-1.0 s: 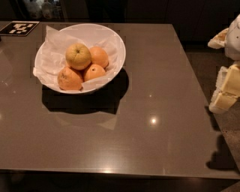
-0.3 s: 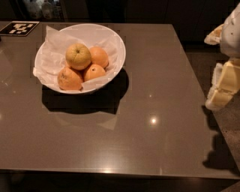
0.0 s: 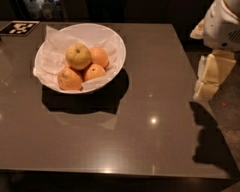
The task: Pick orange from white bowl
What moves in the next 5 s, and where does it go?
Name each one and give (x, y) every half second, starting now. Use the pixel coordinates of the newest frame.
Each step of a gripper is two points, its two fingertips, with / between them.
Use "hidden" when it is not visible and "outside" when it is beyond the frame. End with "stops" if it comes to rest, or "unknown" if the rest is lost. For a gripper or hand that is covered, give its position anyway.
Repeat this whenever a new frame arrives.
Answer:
robot gripper: (199, 98)/(192, 36) (182, 91)/(171, 30) (170, 86)/(160, 24) (139, 74)/(128, 14) (119, 67)/(109, 10) (105, 63)/(96, 10) (91, 58)/(83, 9) (84, 62)/(76, 16) (77, 65)/(70, 23) (79, 68)/(72, 27) (82, 70)/(76, 31)

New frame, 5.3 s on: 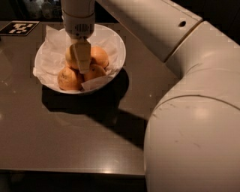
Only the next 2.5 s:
yellowish orange: (78, 56) (78, 56) (77, 56) (82, 56) (87, 56) (90, 56)
robot gripper: (84, 71)/(78, 33) (82, 68)/(78, 43) (81, 67)/(77, 44) (87, 69)/(82, 43) (92, 72)/(88, 42) (95, 73)/(91, 41)

